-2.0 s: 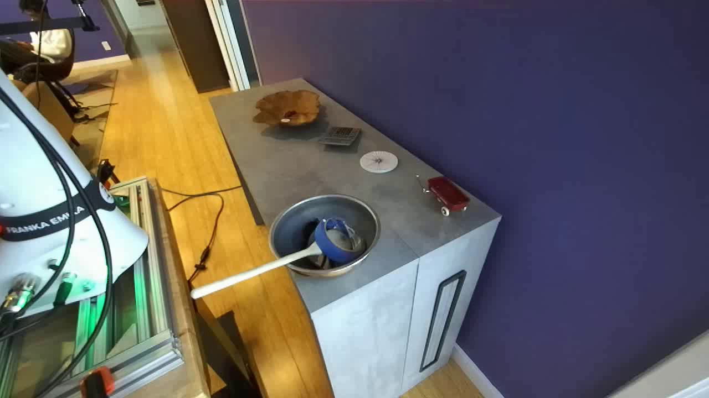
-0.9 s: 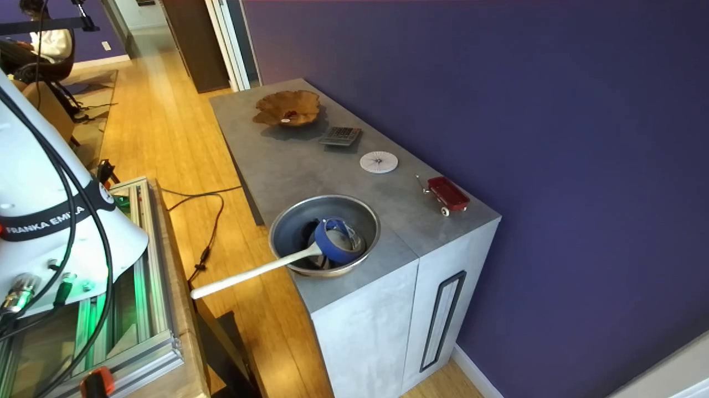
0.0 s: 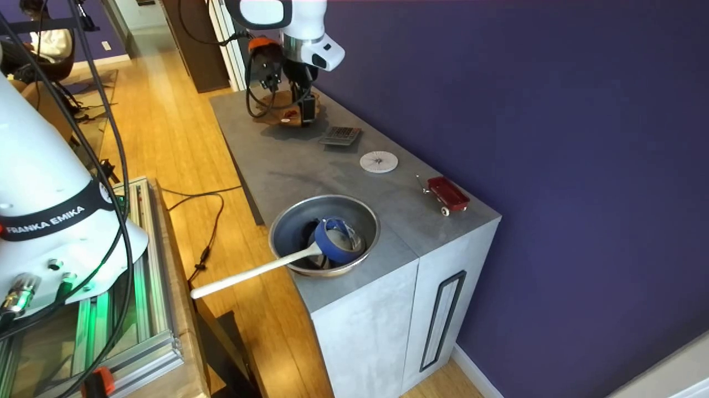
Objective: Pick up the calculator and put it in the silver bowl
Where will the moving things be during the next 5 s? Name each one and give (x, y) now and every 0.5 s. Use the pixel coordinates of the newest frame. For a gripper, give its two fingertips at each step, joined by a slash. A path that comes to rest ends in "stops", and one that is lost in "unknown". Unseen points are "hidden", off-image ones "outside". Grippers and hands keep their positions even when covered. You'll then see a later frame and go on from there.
grey calculator: (340, 136) (340, 136) (340, 136) (340, 136) (340, 136) (340, 136) (340, 136) hidden (317, 101) (305, 107) (296, 115)
gripper: (305, 127)/(297, 105) (309, 119)/(301, 95) (325, 137)/(321, 107) (330, 141)/(326, 111) (338, 146)/(336, 117) (339, 154)/(338, 127) (341, 143)/(341, 131) (337, 119)/(336, 115) (316, 96)/(315, 92) (281, 103)/(279, 98) (273, 112)/(271, 107)

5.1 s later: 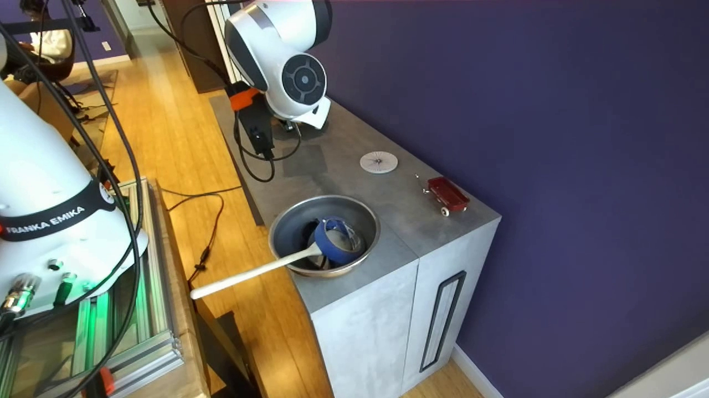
grey calculator: (295, 116) hidden (326, 135) (332, 156) (334, 178) (334, 199) (346, 215) (348, 214) hidden hidden hidden
silver bowl: (325, 234) (325, 234) (325, 234) (325, 234) (324, 236) (324, 237) (323, 238) (325, 234) (332, 222) (342, 207) (345, 199)
long white spoon: (273, 265) (273, 265) (273, 265) (273, 265) (274, 270) (276, 276) hidden hidden hidden (306, 227) (319, 226)
blue tape roll: (338, 240) (338, 240) (338, 240) (338, 240) (337, 242) (337, 244) (331, 248) hidden hidden (356, 212) (354, 208)
gripper: (274, 113)/(272, 108) (275, 136)/(274, 130) (309, 146)/(309, 139) (310, 168)/(310, 160) (316, 175)/(316, 167) (308, 221)/(308, 213) (324, 235)/(324, 226) (325, 236)/(326, 227) (333, 220)/(334, 212) (355, 192)/(355, 185) (343, 191)/(342, 184)

